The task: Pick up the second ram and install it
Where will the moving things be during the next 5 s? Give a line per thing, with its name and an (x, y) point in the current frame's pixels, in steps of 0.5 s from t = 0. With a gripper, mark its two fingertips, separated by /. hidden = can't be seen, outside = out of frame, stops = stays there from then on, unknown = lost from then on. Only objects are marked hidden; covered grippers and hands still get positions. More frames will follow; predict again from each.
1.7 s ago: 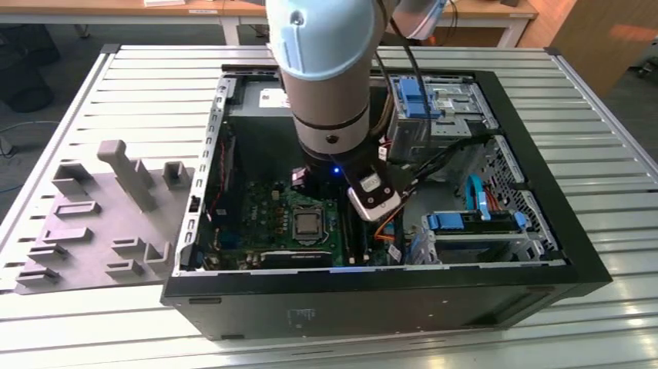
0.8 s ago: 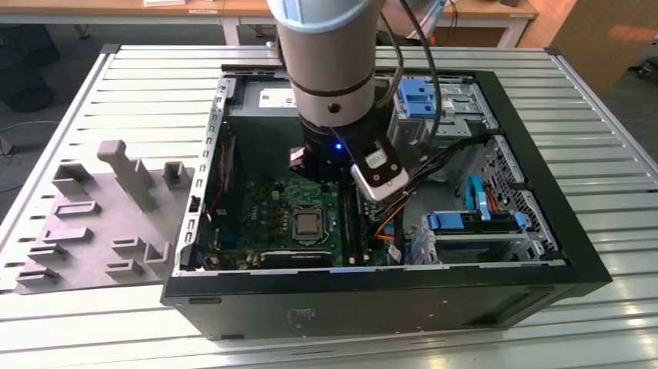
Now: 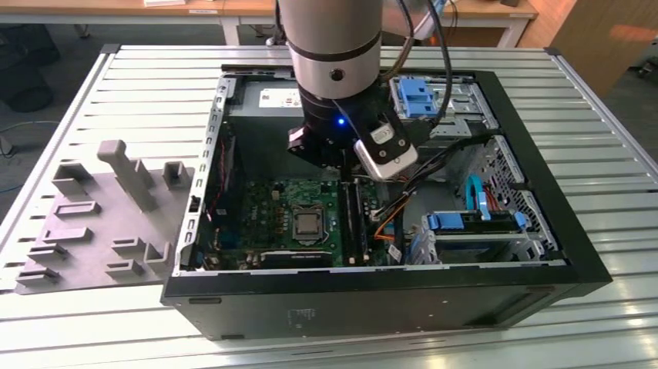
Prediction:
gripper: (349, 178)/(347, 178) (349, 179)/(347, 179) (350, 187)/(348, 187) (351, 189)/(349, 189) (349, 189)/(348, 190) (345, 190)/(343, 190) (350, 190)/(349, 190) (351, 192)/(350, 192) (352, 195)/(350, 195) stops

